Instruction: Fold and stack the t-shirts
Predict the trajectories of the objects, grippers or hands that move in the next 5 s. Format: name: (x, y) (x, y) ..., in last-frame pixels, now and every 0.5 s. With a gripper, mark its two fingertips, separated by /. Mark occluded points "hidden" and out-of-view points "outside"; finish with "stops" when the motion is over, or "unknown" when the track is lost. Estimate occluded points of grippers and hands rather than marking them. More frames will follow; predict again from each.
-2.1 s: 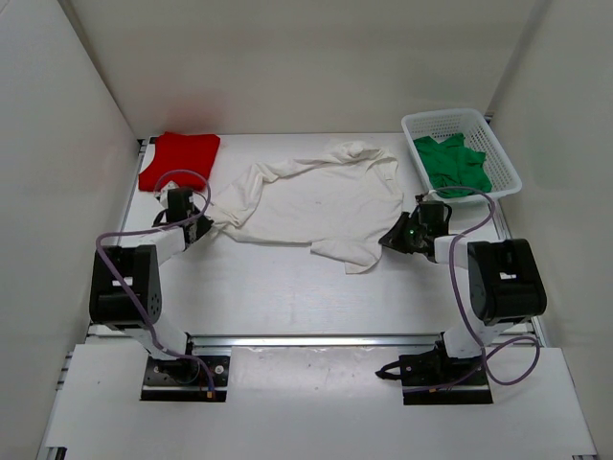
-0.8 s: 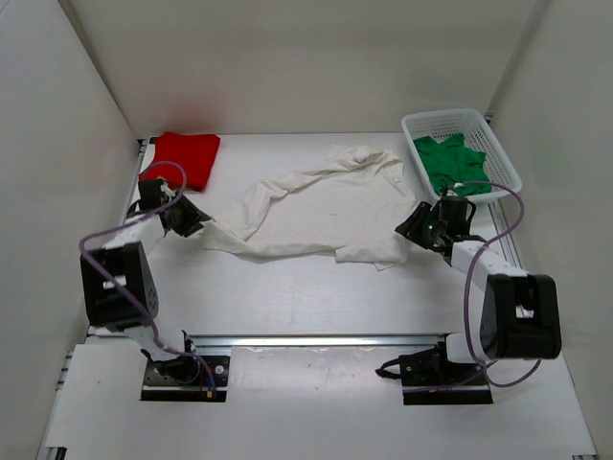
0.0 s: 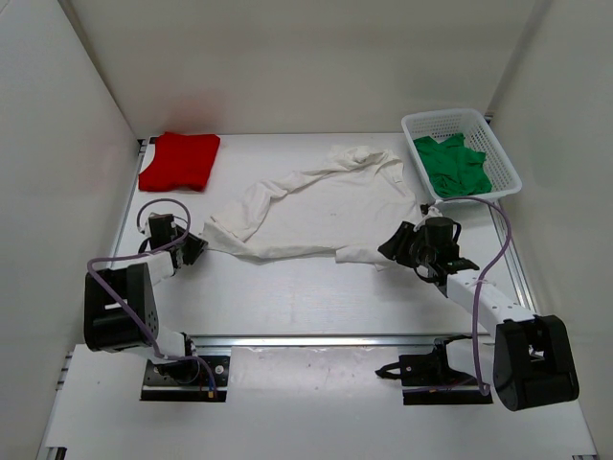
white t-shirt: (326, 209) (326, 209) (327, 210) (328, 210) (329, 211) (332, 212) (336, 209) (346, 236) (330, 224) (315, 212) (304, 205)
robot's left gripper: (202, 248)/(205, 242) (207, 243)/(207, 243) (211, 230)/(211, 230) (223, 225)/(223, 225) (234, 225)/(234, 225) (240, 214)/(240, 214) (216, 171)/(216, 171) (227, 170)/(227, 170) (179, 73)/(179, 73) (183, 136)/(183, 136) (196, 247)/(196, 247)
robot's right gripper: (380, 248)/(389, 251) (384, 251)/(394, 255) (392, 272)/(400, 275) (379, 263)/(390, 266) (383, 263)/(391, 264) (397, 270)/(400, 270) (435, 202)/(439, 203) (396, 146)/(399, 147) (439, 31)/(442, 31) (412, 174)/(415, 175) (397, 265)/(400, 265)

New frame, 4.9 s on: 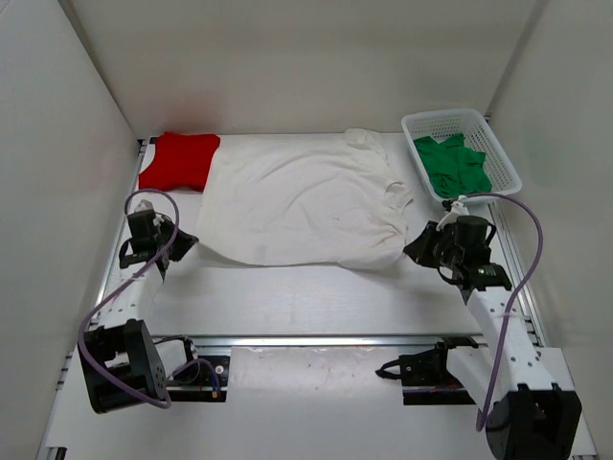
white t-shirt: (303, 203) (307, 211) (310, 218) (312, 205) (311, 201) (312, 199) (312, 198) (312, 204) (311, 216) (310, 228) (309, 230)
robot's left gripper: (196, 238)/(196, 238) (196, 253)/(196, 253) (200, 248)/(200, 248) (197, 224)/(197, 224) (198, 217)/(198, 217) (194, 217)/(198, 209) (199, 255)/(204, 247) (205, 243)/(205, 243) (199, 247)/(199, 247) (192, 285)/(195, 281) (226, 248)/(234, 244)
robot's right gripper: (404, 249)/(407, 250) (394, 300)/(396, 301) (414, 275)/(416, 276) (403, 214)/(406, 215) (399, 198)/(402, 199) (396, 185)/(401, 188) (402, 229)/(406, 230) (418, 252)/(427, 260) (424, 252)/(426, 254) (427, 285)/(430, 288) (393, 247)/(397, 248)

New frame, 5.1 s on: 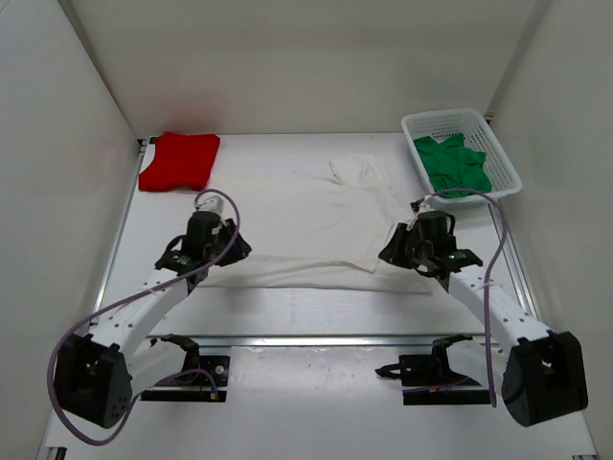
robot's left gripper: (240, 250)/(248, 247) (266, 270)/(274, 269) (269, 271)/(276, 270) (270, 273)/(278, 272) (272, 274)/(279, 273) (284, 277)/(291, 276) (331, 245)/(340, 246) (325, 238)/(336, 239) (341, 228)/(348, 228) (335, 229)/(338, 229) (317, 231)/(324, 230)
robot's right gripper: (381, 255)/(385, 256) (370, 269)/(378, 273) (369, 266)/(375, 269) (363, 251)/(365, 252) (347, 203)/(352, 205) (370, 145)/(375, 146) (381, 141)/(383, 141) (408, 158)/(411, 158) (391, 173)/(394, 173) (383, 171)/(387, 172) (375, 150)/(389, 152)

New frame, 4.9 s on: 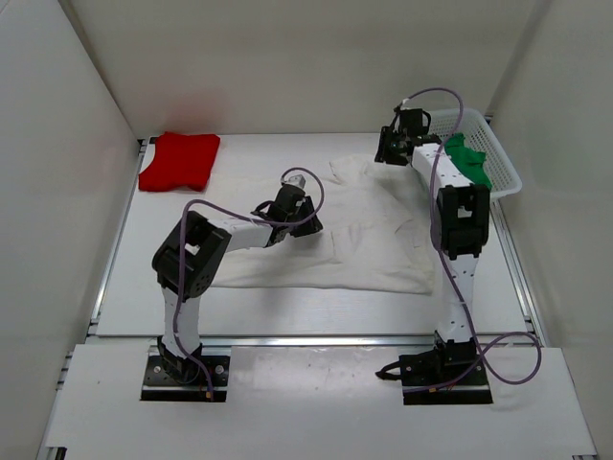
robot's left gripper: (315, 228)/(322, 227) (309, 237)/(316, 235) (310, 234)/(316, 232) (296, 234)/(302, 232) (294, 232)/(300, 230) (291, 234)/(297, 232) (291, 227)/(297, 224) (289, 227)/(295, 224) stops
robot's right gripper: (377, 160)/(388, 162) (370, 162)/(388, 164) (373, 163)/(375, 163) (349, 190)/(367, 189) (374, 134)/(390, 137) (354, 158)/(372, 158) (361, 157)/(376, 158) (360, 163)/(363, 162) (338, 175)/(345, 173) (371, 162)/(390, 160) (361, 176)/(363, 176)

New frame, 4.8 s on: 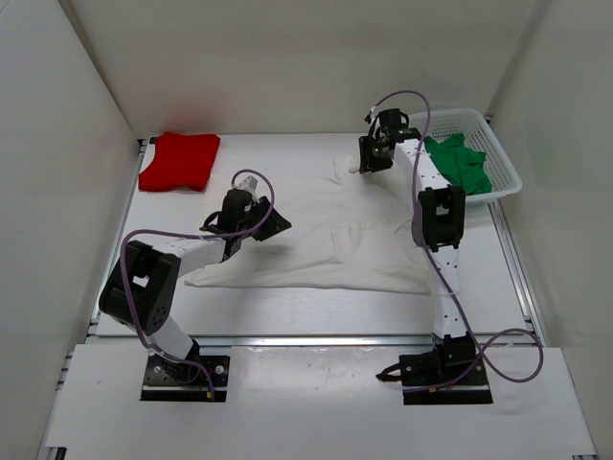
robot's left gripper: (284, 227)/(290, 224) (282, 229)/(288, 226) (278, 226)/(284, 223) (276, 227)/(282, 224) (276, 228)/(282, 225) (276, 225)/(281, 222) (264, 203)/(270, 200) (231, 180)/(237, 175) (219, 167)/(226, 162) (212, 172)/(220, 167) (211, 175)/(220, 170)
robot's right gripper: (363, 172)/(372, 171) (347, 189)/(351, 188) (340, 173)/(350, 171) (325, 177)/(339, 175) (324, 179)/(331, 177) (332, 178)/(336, 178) (341, 165)/(344, 164) (368, 153)/(372, 152) (369, 151)/(379, 151) (360, 157)/(369, 158) (363, 158)/(365, 159)

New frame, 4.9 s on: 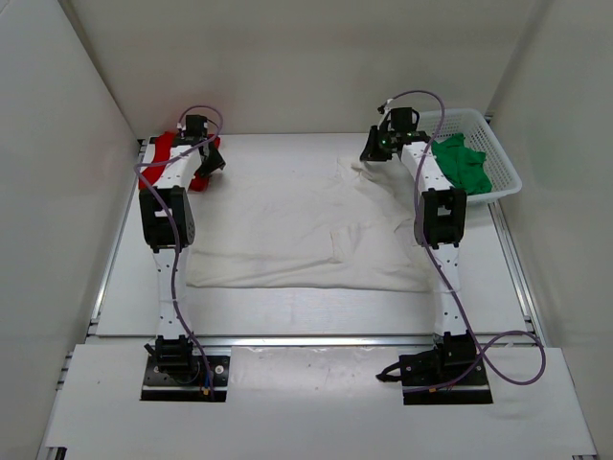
white t-shirt: (308, 230) (308, 230) (309, 228) (309, 238) (309, 245) (309, 250) stops
robot's left gripper: (211, 175)/(221, 169) (214, 175)/(216, 174) (217, 178)/(217, 178) (212, 178)/(212, 178) (202, 203)/(202, 203) (201, 209)/(201, 209) (198, 241)/(201, 237) (248, 229)/(252, 226) (262, 245)/(266, 243) (269, 252)/(273, 250) (270, 251)/(274, 250)
robot's right gripper: (362, 158)/(365, 159) (369, 158)/(371, 158) (377, 153)/(379, 153) (394, 168)/(396, 168) (396, 211)/(398, 211) (406, 250)/(409, 251) (397, 263)/(404, 266) (381, 225)/(383, 226) (372, 230)/(380, 231) (360, 226)/(370, 227) (362, 240)/(364, 240)

